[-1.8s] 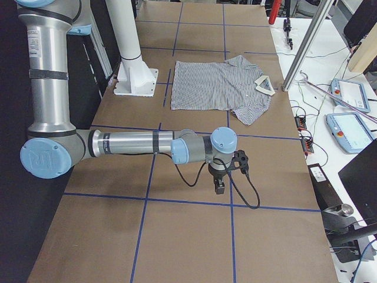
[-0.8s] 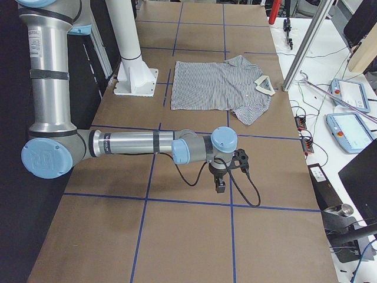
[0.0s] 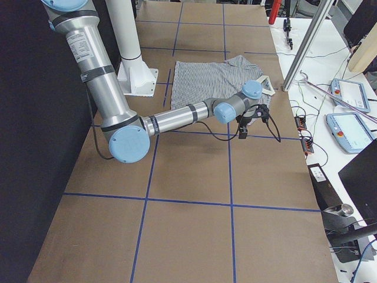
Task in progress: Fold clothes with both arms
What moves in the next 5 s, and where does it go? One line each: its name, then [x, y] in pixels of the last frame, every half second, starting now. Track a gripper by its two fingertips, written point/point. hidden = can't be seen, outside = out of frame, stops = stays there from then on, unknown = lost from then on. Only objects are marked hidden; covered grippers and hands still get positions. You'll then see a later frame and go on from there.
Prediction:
robot's left gripper: outside outside outside outside outside outside outside outside outside outside/[216, 1] [227, 17]/[225, 20]
robot's right gripper: [239, 123]/[241, 138] [250, 117]/[249, 130] [251, 116]/[250, 127] [249, 120]/[248, 127] [249, 123]/[248, 127] [249, 113]/[249, 113] [246, 98]/[246, 98] [251, 98]/[251, 98] [253, 100]/[253, 100] [255, 94]/[254, 100] [251, 86]/[249, 98]

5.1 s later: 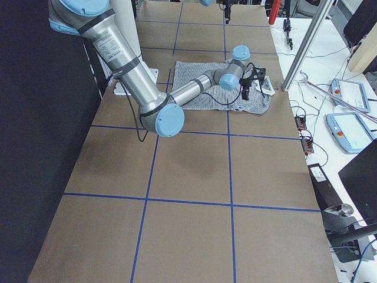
robot's left gripper: [229, 21]/[227, 24] [236, 43]/[237, 47] [241, 51]/[242, 56] [240, 54]/[241, 58] [240, 54]/[241, 58] [240, 54]/[241, 58] [241, 55]/[242, 57] [243, 56]/[243, 56] [246, 55]/[246, 55] [246, 67]/[246, 67] [248, 70]/[249, 70]
robot's right gripper: [250, 87]/[247, 100] [241, 103]/[239, 117] [240, 111]/[238, 126] stops

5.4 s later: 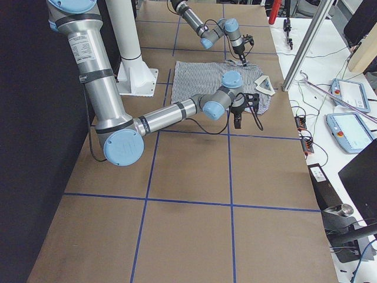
robot's left gripper: [245, 67]/[246, 67] [241, 64]/[242, 66] [241, 65]/[242, 67] [242, 67]/[243, 67] [244, 65]/[244, 65] [245, 65]/[245, 65] [247, 68]/[247, 68] [242, 64]/[243, 67] [225, 57]/[225, 60] [219, 55]/[219, 57] [219, 55]/[219, 57]
robot's right gripper: [240, 113]/[239, 128] [240, 113]/[239, 127] [240, 113]/[239, 128] [240, 114]/[239, 128] [239, 114]/[239, 129] [239, 115]/[238, 129] [239, 114]/[238, 128] [234, 103]/[231, 118] [204, 92]/[198, 104] [180, 95]/[172, 104] [175, 101]/[168, 108]

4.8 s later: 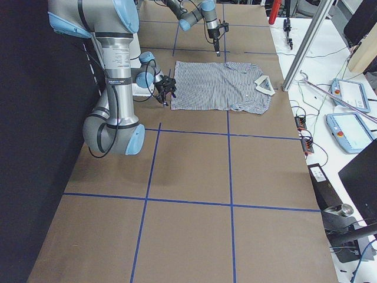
robot's left gripper: [219, 55]/[219, 57] [219, 55]/[219, 57] [219, 55]/[219, 57] [219, 54]/[219, 57] [216, 54]/[216, 56] [191, 57]/[191, 60] [177, 61]/[178, 64] [176, 61]/[177, 64] [176, 63]/[176, 63] [172, 55]/[172, 55] [168, 46]/[168, 46]
robot's right gripper: [175, 98]/[168, 106] [175, 103]/[168, 110] [177, 105]/[171, 111] [175, 107]/[174, 108] [175, 104]/[175, 104] [175, 102]/[175, 102] [175, 102]/[175, 102] [175, 102]/[175, 102] [175, 101]/[175, 101] [171, 98]/[171, 99] [168, 87]/[167, 87]

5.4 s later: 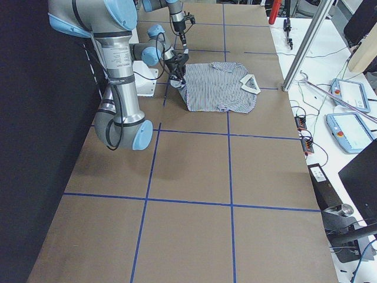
striped polo shirt: [216, 85] [221, 86] [227, 86] [230, 86] [230, 87] [230, 87] [230, 87] [230, 87] [230, 87] [230, 87] [227, 87]
robot's left gripper: [187, 50]/[187, 50] [214, 51]/[214, 51] [228, 54]/[228, 54] [237, 56]/[237, 57] [240, 57]/[240, 57] [240, 58]/[240, 58] [237, 58]/[238, 60] stops
robot's right gripper: [186, 84]/[186, 84] [216, 95]/[216, 95] [237, 104]/[237, 104] [246, 107]/[246, 107] [248, 107]/[248, 107] [250, 105]/[249, 107] [241, 99]/[239, 103] [221, 103]/[217, 109] [217, 104]/[212, 111] [213, 106]/[208, 112] [207, 110]/[207, 110]

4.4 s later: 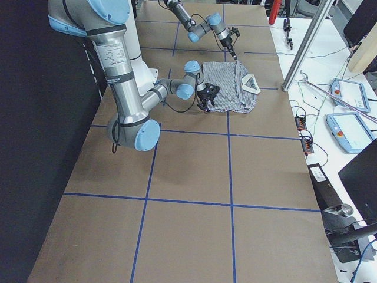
striped polo shirt: [230, 87] [227, 87] [223, 88] [204, 91] [185, 95] stops
robot's left gripper: [236, 59]/[236, 60] [236, 59]/[237, 60] [237, 59]/[237, 60] [234, 58]/[235, 58] [226, 55]/[226, 56] [207, 54]/[208, 54] [194, 62]/[195, 64] [190, 65]/[191, 67] [189, 67]/[190, 69] [191, 67]/[192, 69] [192, 67]/[193, 69]
robot's right gripper: [213, 106]/[208, 112] [209, 111]/[209, 111] [192, 105]/[192, 105] [159, 90]/[159, 90] [150, 85]/[146, 90] [180, 79]/[172, 90] [205, 86]/[199, 97] [208, 87]/[203, 98] stops

